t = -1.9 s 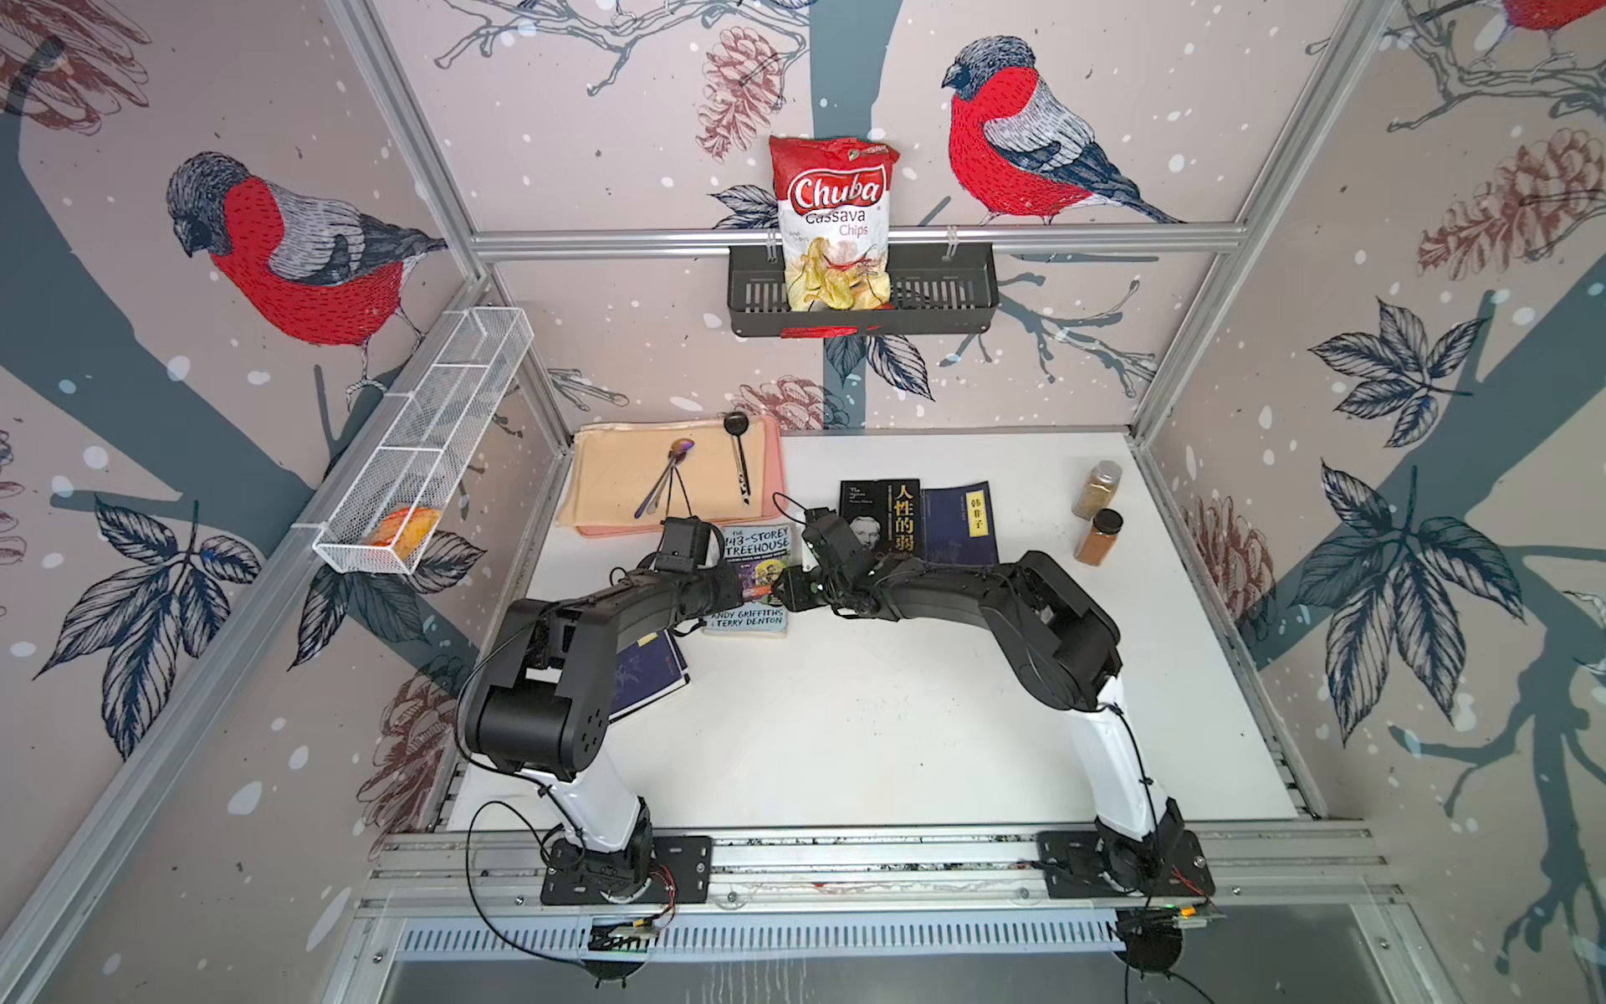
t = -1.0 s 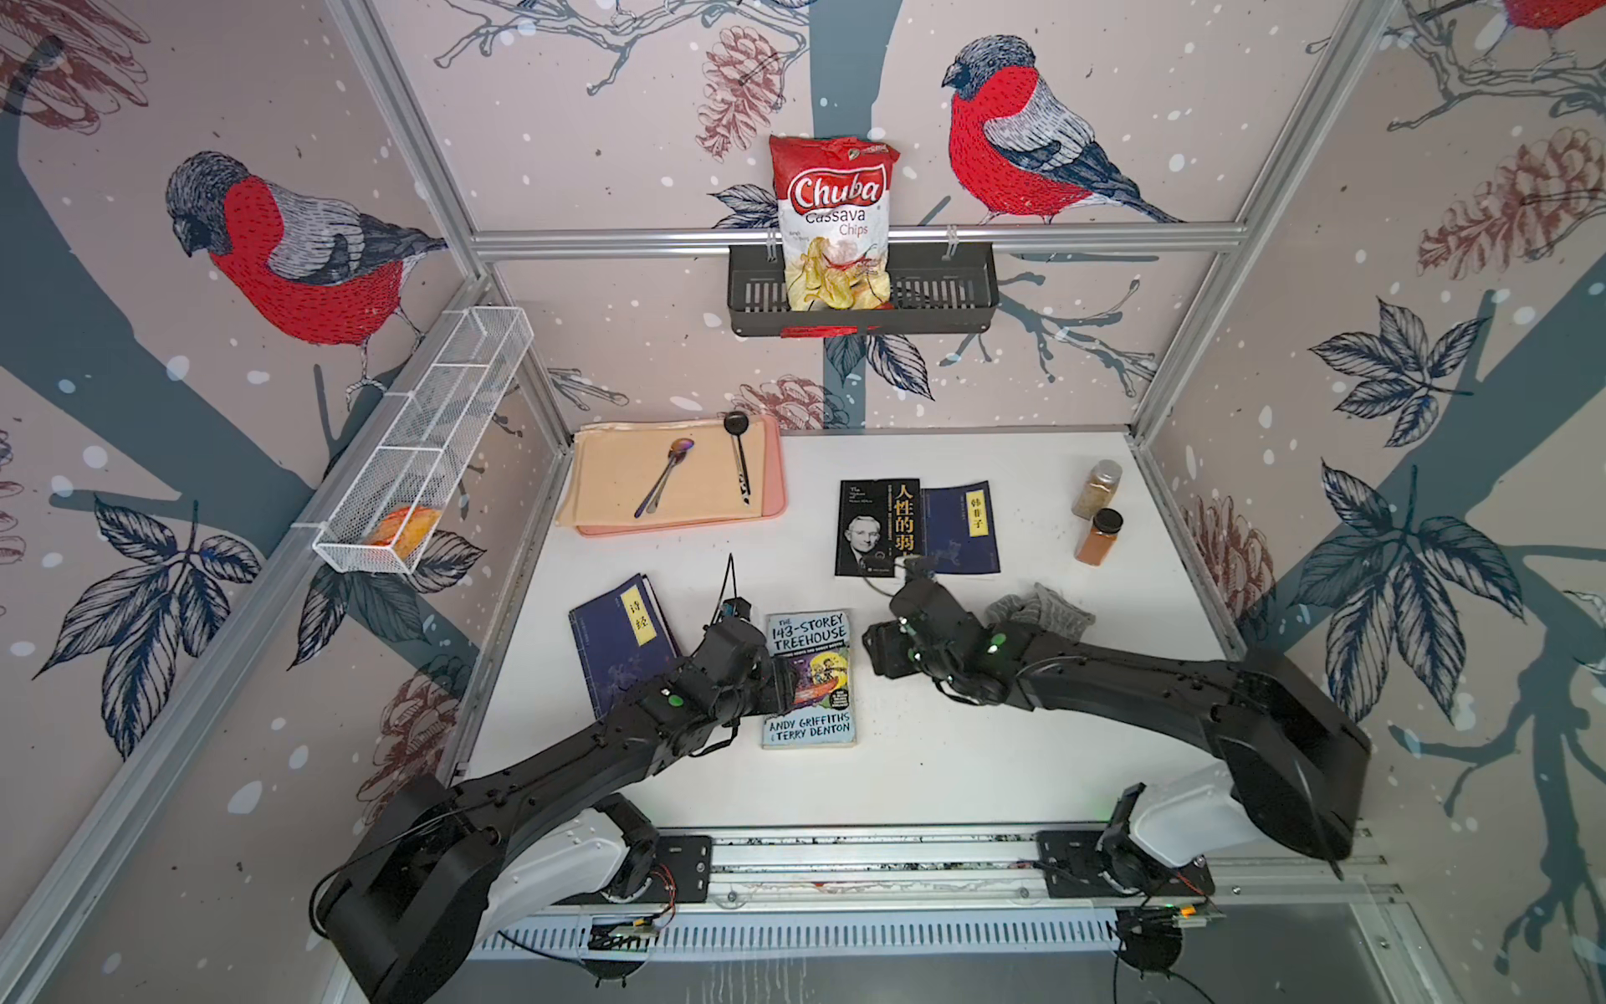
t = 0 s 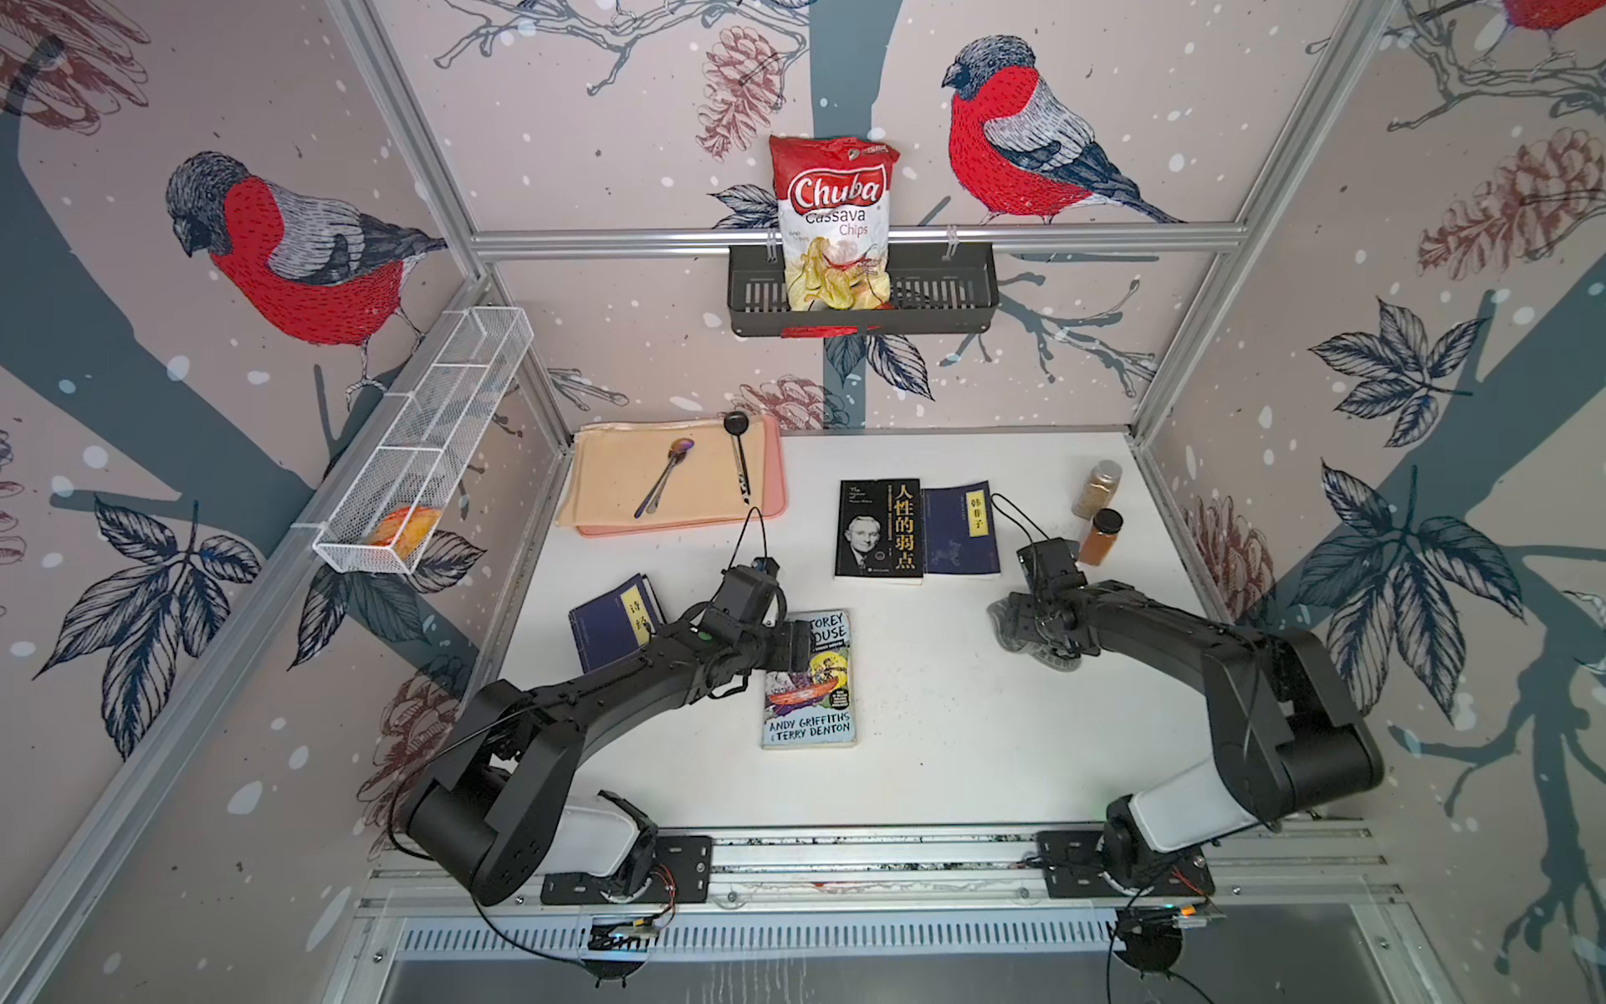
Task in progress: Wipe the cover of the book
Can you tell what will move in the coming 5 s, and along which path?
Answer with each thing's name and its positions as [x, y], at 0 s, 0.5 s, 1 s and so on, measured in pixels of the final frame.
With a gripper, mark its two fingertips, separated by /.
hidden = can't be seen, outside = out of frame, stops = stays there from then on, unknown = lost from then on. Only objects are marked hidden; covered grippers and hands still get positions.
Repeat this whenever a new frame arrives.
light blue paperback book: [808, 678] [808, 678] [808, 678] [818, 676] [831, 673] [845, 677] [860, 683] [867, 684] stops
grey cloth: [1034, 625] [955, 625] [876, 625] [844, 631] [822, 639] [830, 640] [845, 640] [854, 636] [859, 629] [865, 621] [868, 647]
robot's left gripper: [767, 636]/[813, 640] [767, 639]/[812, 643] [770, 632]/[797, 634] [774, 642]/[789, 643] [780, 641]/[786, 641] [786, 653]/[794, 653] [793, 635]/[801, 635] [810, 633]/[814, 633] [824, 627]/[827, 627] stops
robot's right gripper: [1019, 619]/[1074, 630] [1033, 614]/[1039, 615] [891, 605]/[897, 604] [828, 693]/[833, 690] [826, 651]/[831, 650] [837, 632]/[843, 630] [857, 643]/[861, 642] [858, 642]/[863, 640] [868, 659]/[874, 657] [869, 645]/[875, 644] [882, 672]/[887, 671]

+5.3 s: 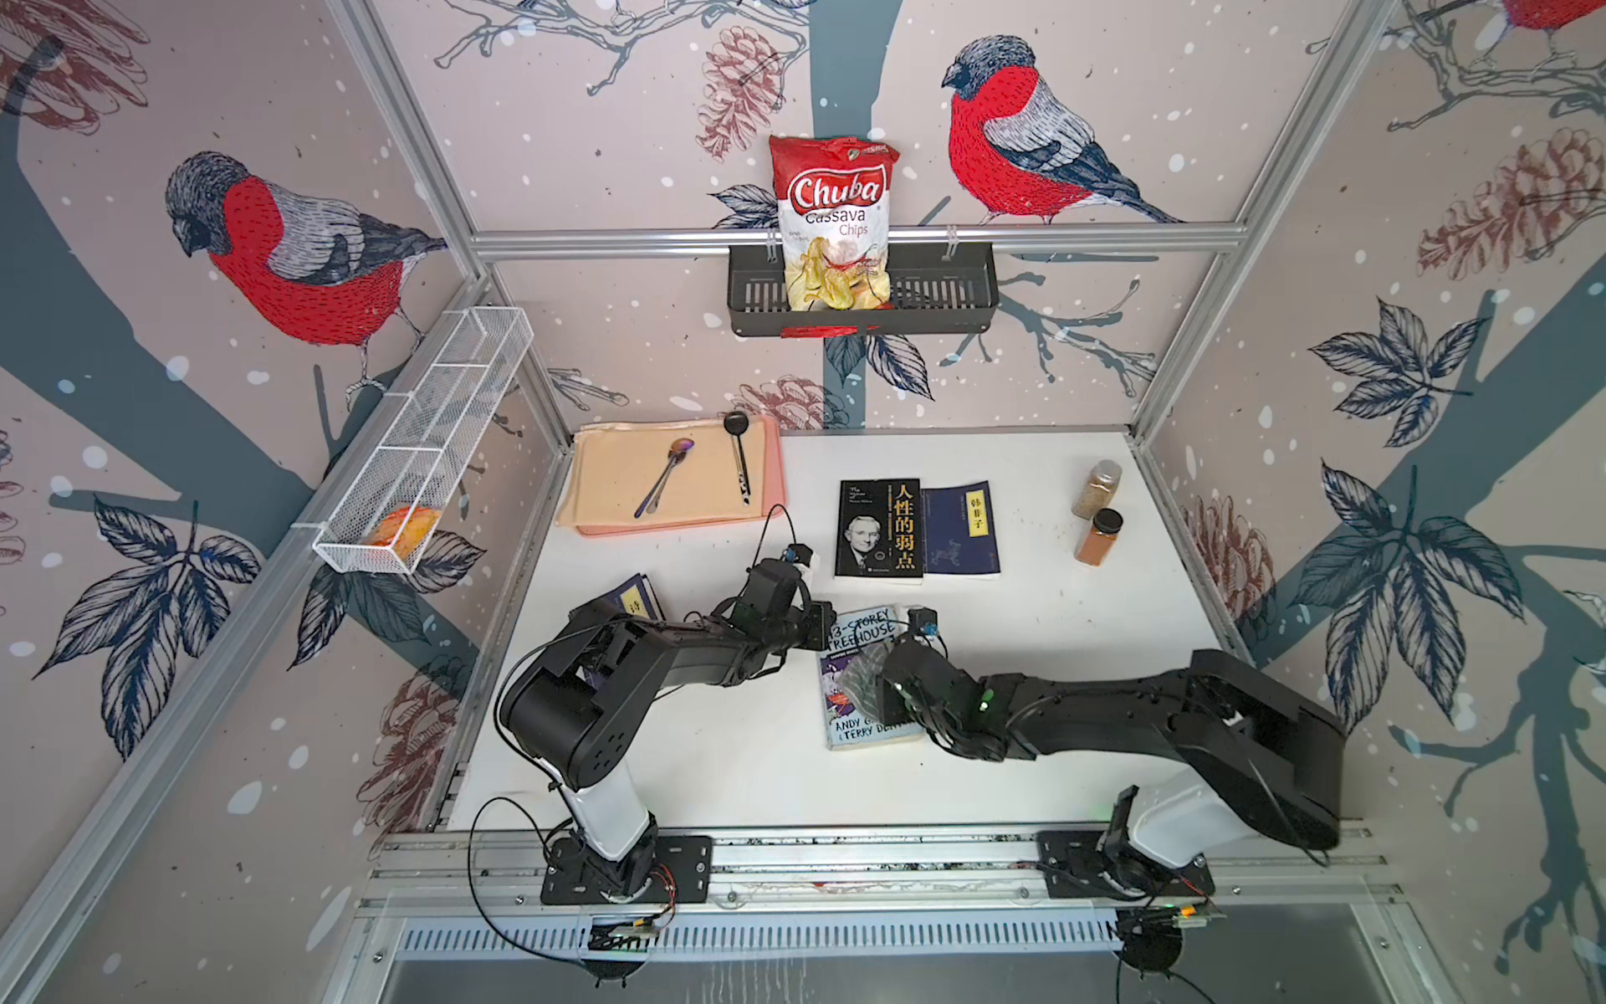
light blue paperback book: [868, 675] [868, 675] [868, 675] [868, 675] [868, 675] [868, 672] [877, 658] [872, 652] [851, 647] [857, 644] [869, 643]
grey cloth: [876, 685] [870, 688] [862, 689] [849, 680] [856, 669] [878, 701] [891, 682] [879, 679] [846, 671] [854, 659] [892, 642]
robot's right gripper: [883, 683]/[888, 682] [867, 662]/[873, 661] [863, 670]/[868, 669] [858, 716]/[864, 715] [852, 655]/[857, 654] [884, 686]/[889, 685] [897, 671]/[903, 671] [881, 682]/[886, 682] [833, 667]/[838, 667] [859, 664]/[864, 662] [904, 631]/[909, 631]

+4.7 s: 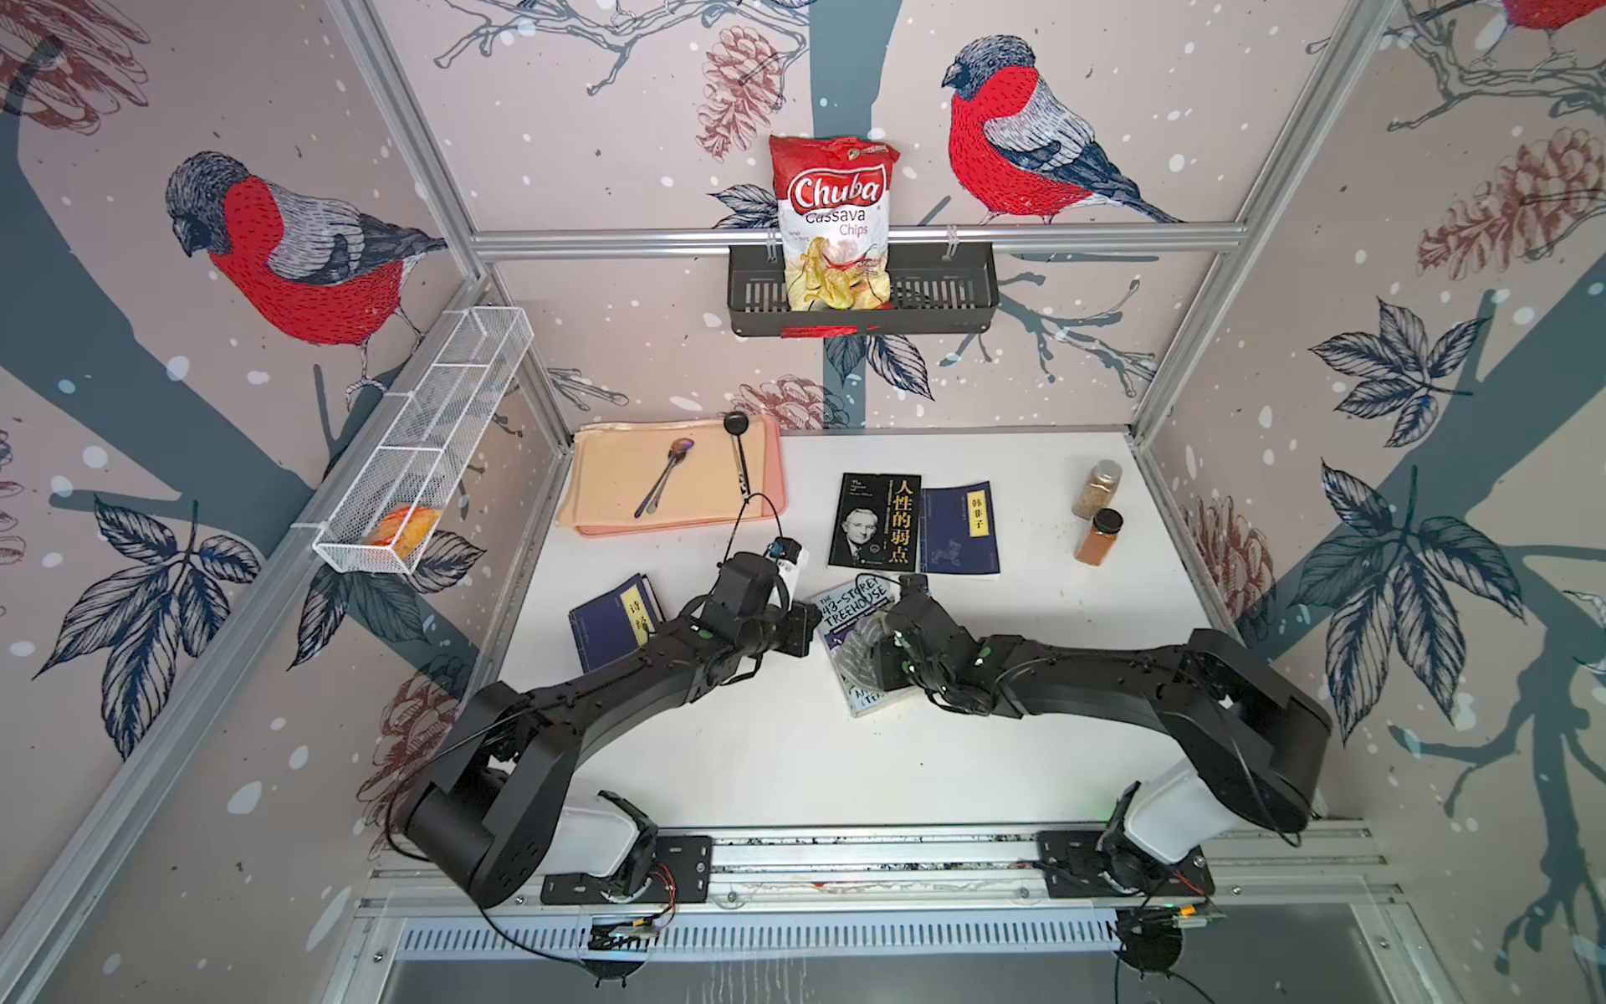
light blue paperback book: [866, 643] [871, 643] [849, 650] [841, 655] [835, 651] [830, 646] stops
grey cloth: [868, 653] [908, 635] [881, 633] [871, 610] [844, 620] [818, 630] [806, 615] [802, 608] [802, 609] [805, 603] [793, 584]
robot's left gripper: [820, 615]/[821, 615] [813, 649]/[814, 649] [824, 640]/[825, 640] [819, 632]/[820, 633] [807, 685]/[808, 685] stops
robot's right gripper: [872, 650]/[877, 649] [915, 636]/[920, 636] [890, 676]/[896, 675] [878, 612]/[883, 611] [829, 635]/[834, 634] [808, 636]/[813, 635] [802, 614]/[807, 613] [802, 621]/[807, 620] [792, 589]/[796, 588] [804, 630]/[809, 628] [786, 594]/[790, 593]

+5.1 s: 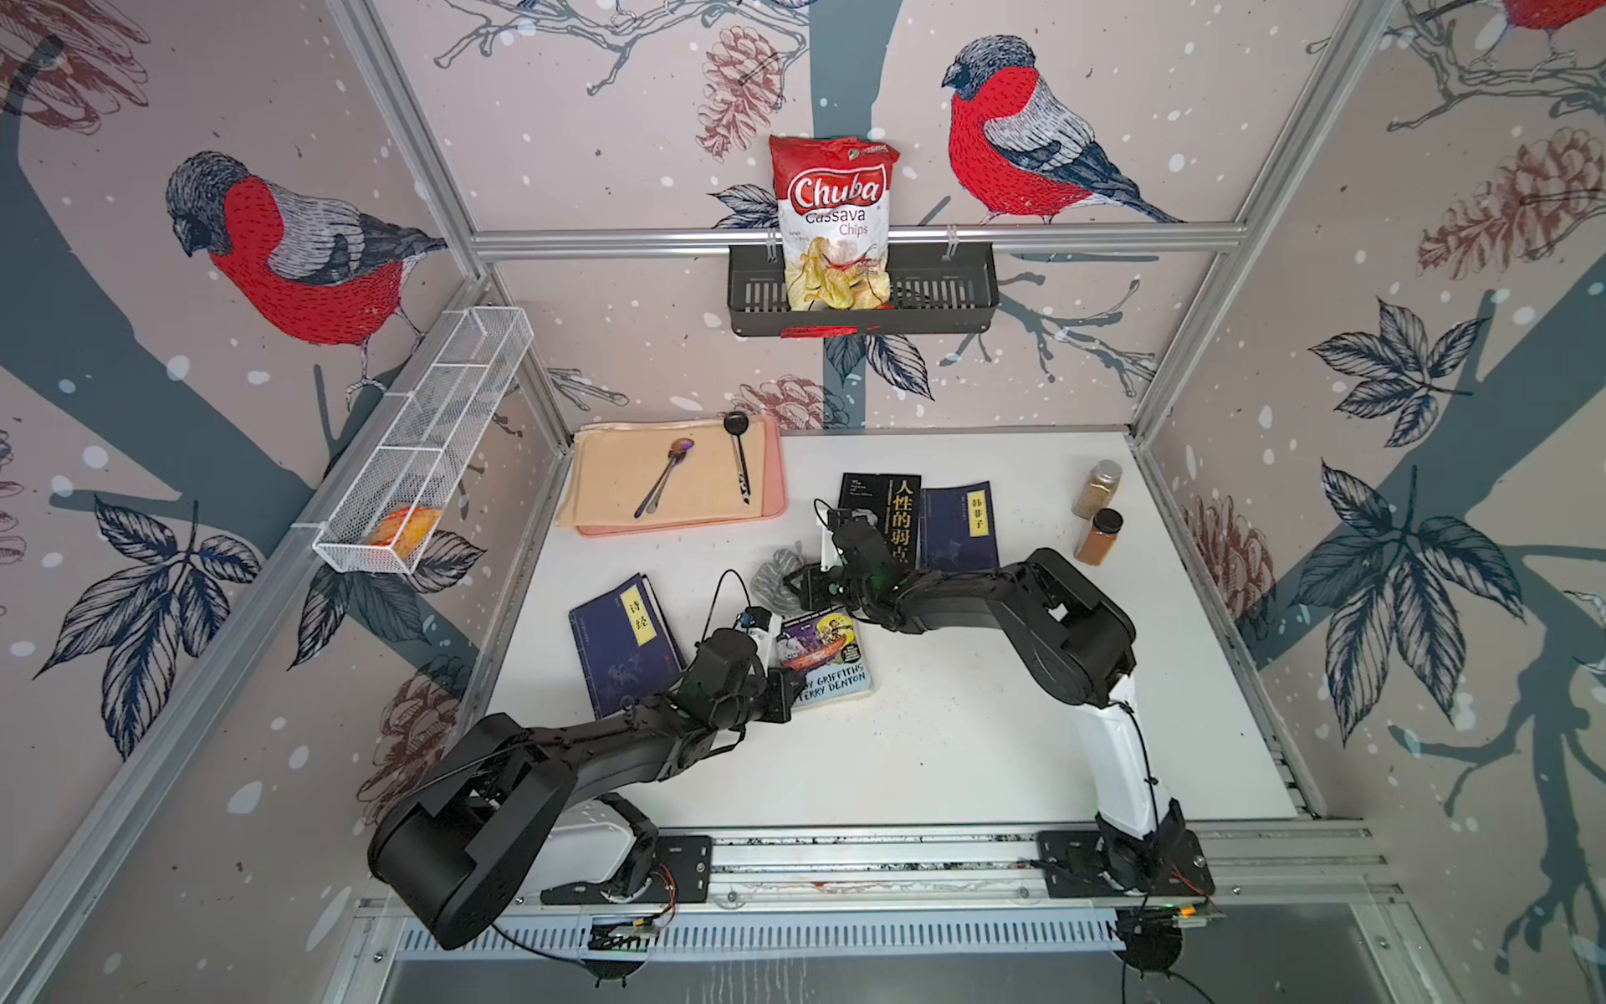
light blue paperback book: [818, 640] [823, 641] [826, 643] [826, 643] [817, 636] [774, 618] [750, 611] [731, 606] stops
grey cloth: [790, 580] [820, 574] [892, 592] [946, 623] stops
black book with portrait: [876, 522] [876, 522] [876, 522] [876, 522] [876, 522] [876, 522] [876, 522] [876, 522] [876, 521] [873, 533] [872, 593]
robot's left gripper: [801, 685]/[802, 685] [799, 686]/[799, 686] [800, 682]/[800, 682] [787, 654]/[818, 656] [773, 659]/[808, 661] [741, 646]/[772, 644] [691, 625]/[722, 618] [709, 599]/[743, 593] [807, 538]/[839, 537] [835, 537]/[850, 537] [829, 621]/[844, 622]
robot's right gripper: [785, 582]/[789, 581] [819, 571]/[823, 570] [908, 582]/[913, 582] [924, 582]/[964, 579] [851, 656]/[882, 646] [795, 630]/[810, 627] [742, 606]/[755, 602] [780, 587]/[810, 580] [879, 542]/[915, 543] [889, 540]/[909, 540] [892, 623]/[911, 620]

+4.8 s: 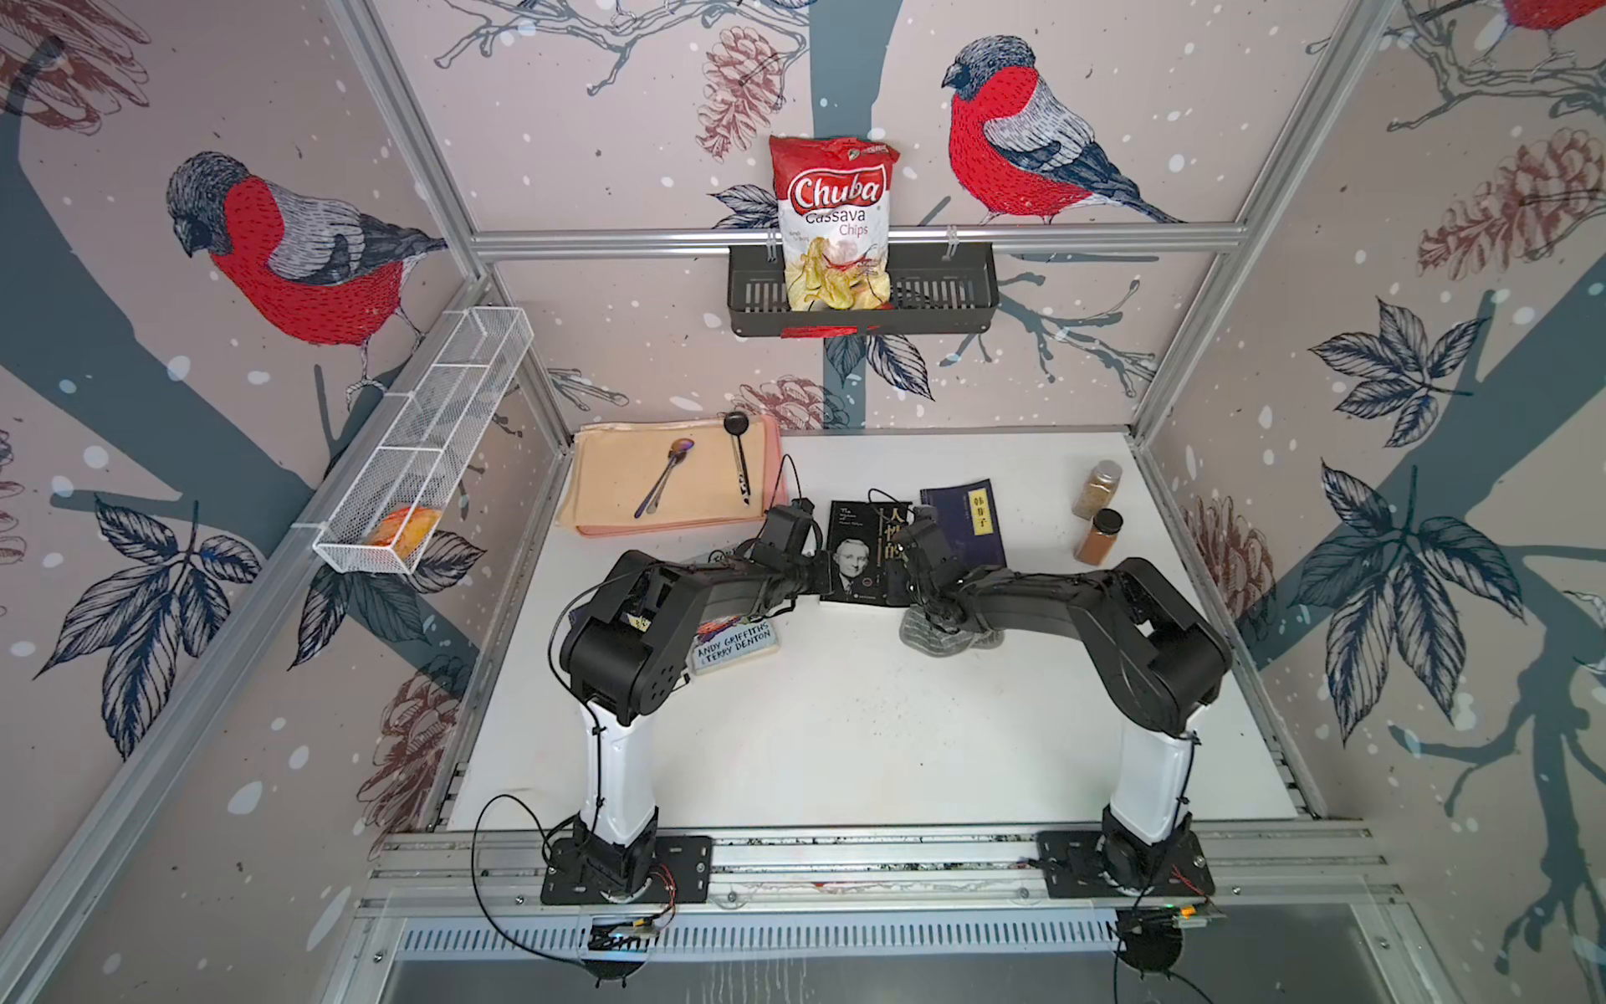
grey cloth: [951, 620] [966, 625] [964, 630] [964, 630] [962, 629] [956, 617] [930, 613] [889, 648] [879, 638] [876, 675] [877, 666]
black book with portrait: [868, 552] [878, 655] stops
robot's left gripper: [828, 571]/[841, 571] [831, 681]/[847, 684] [801, 659]/[837, 665] [800, 664]/[836, 673] [809, 658]/[844, 668] [819, 646]/[853, 657] [843, 643]/[861, 649] [861, 633]/[863, 634] stops
robot's right gripper: [886, 573]/[904, 572] [902, 677]/[924, 673] [958, 614]/[1014, 619] [952, 617]/[1000, 614] [952, 632]/[995, 629] [965, 624]/[973, 624] [930, 603]/[937, 602] [897, 661]/[903, 659] [891, 657]/[896, 656] [886, 680]/[892, 679] [889, 611]/[894, 611]

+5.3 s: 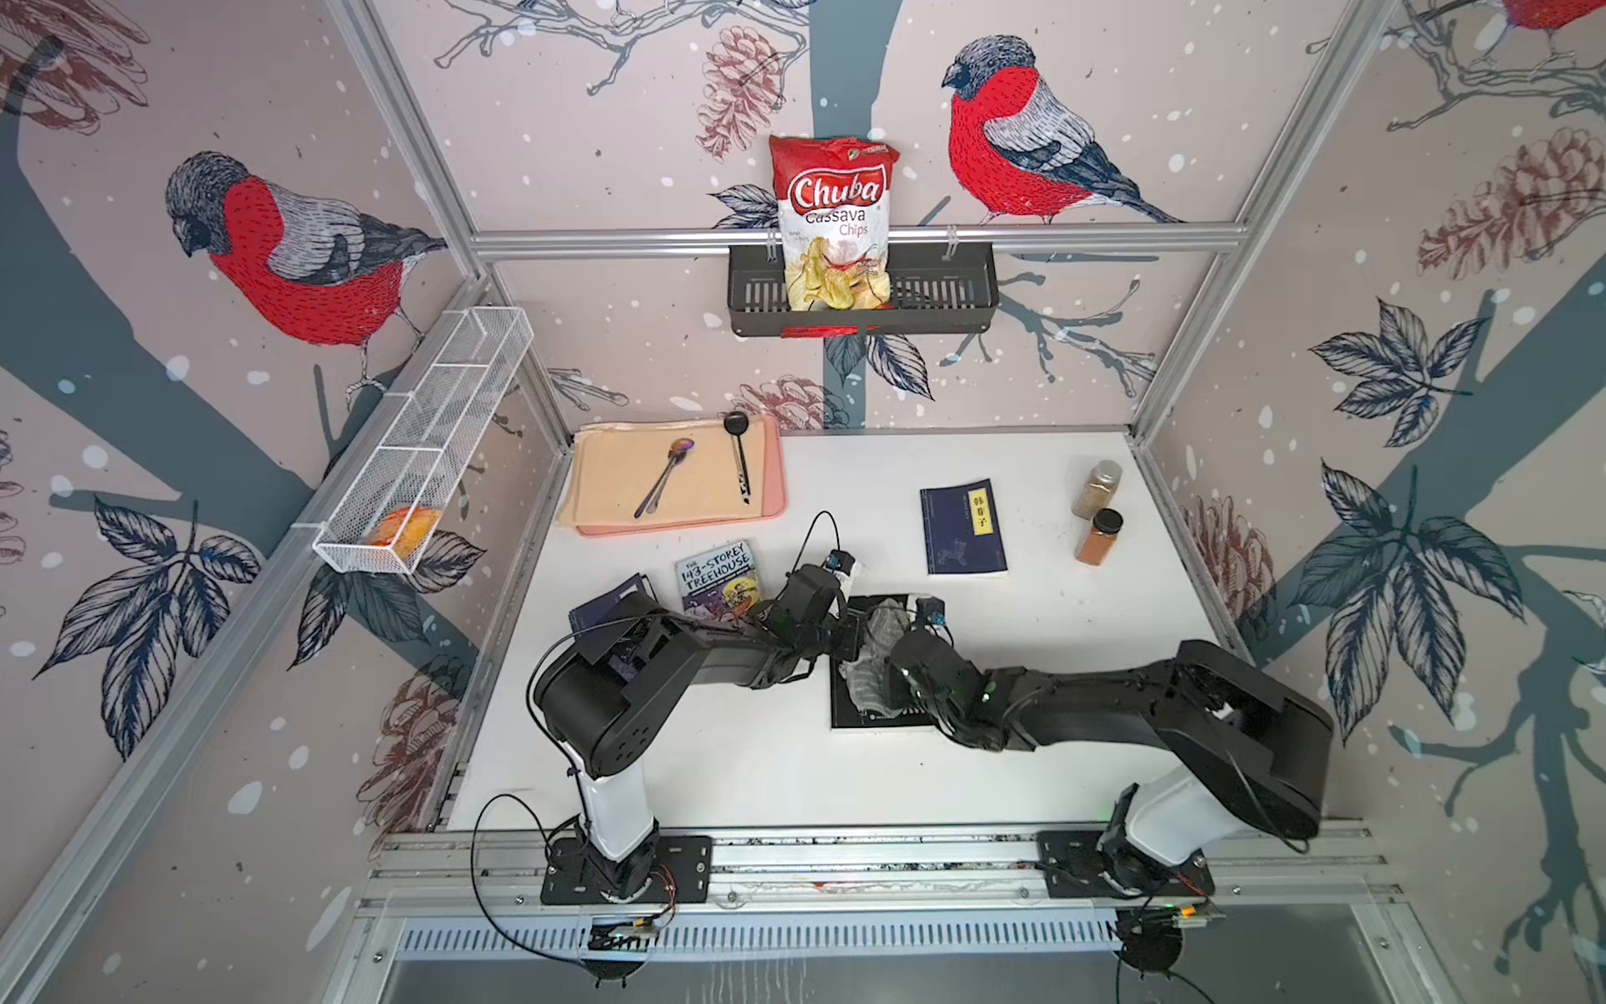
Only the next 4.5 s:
grey cloth: [878, 660] [878, 662] [876, 715] [907, 708] [935, 699] [923, 683] [883, 636] [875, 664] stops
robot's right gripper: [887, 665]/[892, 664] [885, 673]/[890, 673] [890, 725]/[895, 724] [915, 740]/[920, 739] [942, 689]/[948, 689] [935, 688]/[941, 688] [888, 621]/[893, 620] [874, 679]/[880, 677] [878, 626]/[883, 625] [885, 685]/[891, 684]

